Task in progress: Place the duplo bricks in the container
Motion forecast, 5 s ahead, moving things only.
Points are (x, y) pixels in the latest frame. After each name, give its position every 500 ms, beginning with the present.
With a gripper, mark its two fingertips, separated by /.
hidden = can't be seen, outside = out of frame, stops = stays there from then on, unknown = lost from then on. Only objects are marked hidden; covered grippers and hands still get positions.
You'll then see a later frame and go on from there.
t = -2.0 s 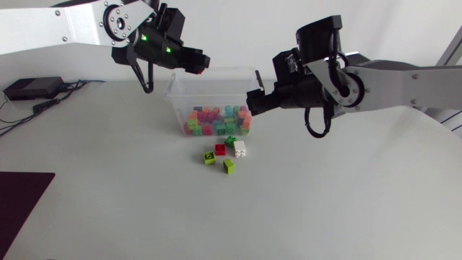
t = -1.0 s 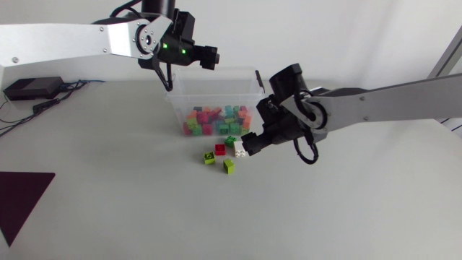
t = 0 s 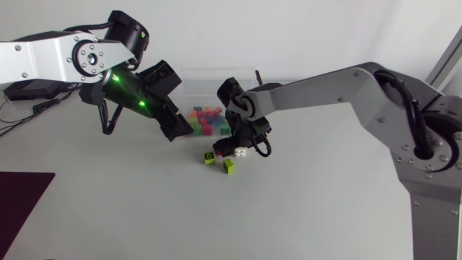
white duplo brick: (240, 149) (240, 149) (244, 153) (256, 148) (269, 126) (261, 97) hidden hidden hidden (221, 121) (221, 121)
lime green duplo brick: (209, 157) (209, 157) (209, 157) (209, 157) (209, 157) (208, 161) (204, 153) (198, 138) (192, 123) (199, 83) (206, 69)
robot's left gripper: (177, 113)/(193, 135) (188, 140)/(199, 162) (201, 150)/(210, 171) (205, 150)/(212, 170) (205, 152)/(211, 170) (207, 161)/(209, 167) (194, 153)/(197, 160) (188, 131)/(192, 139) (187, 127)/(191, 135) (190, 78)/(197, 83) (201, 74)/(208, 78)
robot's right gripper: (229, 156)/(250, 149) (230, 153)/(244, 148) (240, 157)/(249, 154) (250, 153)/(260, 150) (263, 129)/(274, 127) (256, 94)/(267, 93) (235, 84)/(245, 83) (227, 78)/(237, 77) (223, 75)/(232, 73) (220, 71)/(247, 67) (237, 109)/(266, 103)

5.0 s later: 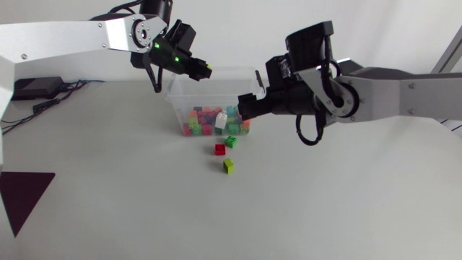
lime green duplo brick: (206, 69) hidden (217, 113) hidden hidden (217, 113) hidden hidden hidden hidden hidden
lime green duplo brick: (229, 166) (229, 166) (229, 166) (229, 166) (230, 167) (237, 165) (265, 148) (288, 139) (294, 141) stops
robot's left gripper: (201, 74)/(208, 78) (197, 64)/(214, 69) (170, 50)/(195, 61) (167, 102)/(186, 120) (175, 124)/(189, 145) (191, 143)/(203, 163) (203, 143)/(215, 163) (209, 142)/(226, 160) (208, 147)/(232, 156) (210, 149)/(233, 155) (215, 150)/(227, 152)
robot's right gripper: (237, 109)/(266, 103) (228, 156)/(253, 144) (220, 165)/(241, 152) (225, 172)/(240, 162) (225, 170)/(235, 165) (230, 173)/(236, 170) (263, 147)/(269, 145) (284, 146)/(290, 144) (287, 143)/(294, 142) stops

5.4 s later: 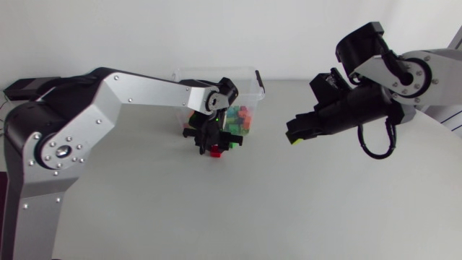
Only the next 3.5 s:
lime green duplo brick: (296, 137) (260, 101) (234, 85) hidden (243, 115) (243, 115) (243, 115) hidden
red duplo brick: (216, 151) (195, 131) (183, 114) (183, 95) (183, 73) (199, 71) (219, 113) (218, 113)
robot's left gripper: (211, 152)/(220, 153) (192, 131)/(201, 132) (179, 114)/(189, 115) (178, 100)/(188, 101) (178, 76)/(188, 76) (196, 73)/(205, 73) (198, 72)/(219, 71) (162, 52)/(192, 53)
robot's right gripper: (288, 139)/(295, 138) (252, 98)/(259, 97) (226, 83)/(233, 82) (220, 80)/(226, 79) (218, 82)/(241, 79) (237, 111)/(263, 105) (231, 141)/(254, 131) (230, 149)/(248, 137)

